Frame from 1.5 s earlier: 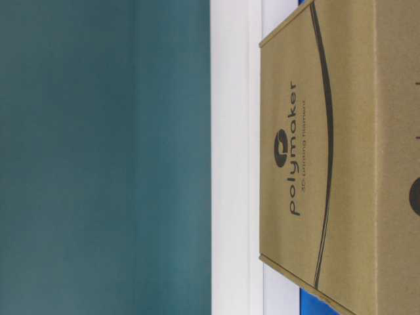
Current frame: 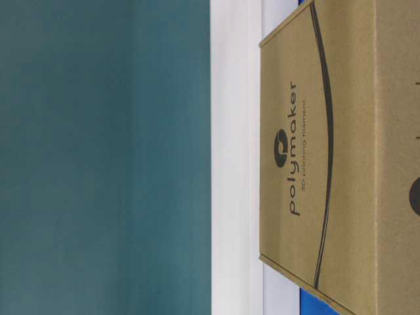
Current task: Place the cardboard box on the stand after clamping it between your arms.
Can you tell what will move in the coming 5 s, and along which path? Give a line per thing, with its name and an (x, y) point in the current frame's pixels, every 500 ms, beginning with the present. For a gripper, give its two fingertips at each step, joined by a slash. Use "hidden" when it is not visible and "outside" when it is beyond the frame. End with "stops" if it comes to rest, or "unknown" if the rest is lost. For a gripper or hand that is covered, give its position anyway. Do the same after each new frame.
brown cardboard box: (354, 156) (354, 156) (354, 156) (354, 157) (351, 159) (296, 158) (240, 157) (186, 156) (192, 150) (189, 148) (193, 150)
left gripper: outside outside (358, 310)/(325, 286) (355, 305)/(322, 283) (349, 298)/(316, 279) (297, 303)/(268, 280) (244, 309)/(221, 282) (193, 314)/(174, 283) (188, 295)/(179, 264) (192, 268)/(180, 248) (196, 258)/(185, 242)
right gripper: outside outside (354, 0)/(324, 10) (352, 3)/(321, 19) (346, 8)/(314, 32) (293, 5)/(267, 31) (241, 3)/(219, 29) (191, 0)/(173, 28) (200, 13)/(184, 46) (208, 31)/(192, 59) (207, 45)/(194, 68)

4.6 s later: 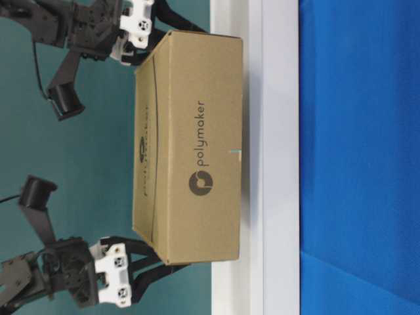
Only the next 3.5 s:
brown cardboard box: (188, 148) (194, 150) (201, 147) (205, 146) (208, 142) (210, 139) stops
left gripper: (192, 264)/(180, 245) (197, 257)/(186, 241) (201, 249)/(192, 235) (201, 246)/(194, 233) (201, 244)/(194, 235) outside outside outside
right gripper: (209, 33)/(193, 60) (206, 47)/(194, 69) (213, 48)/(201, 71) (220, 48)/(206, 70) (222, 44)/(206, 65) outside outside outside

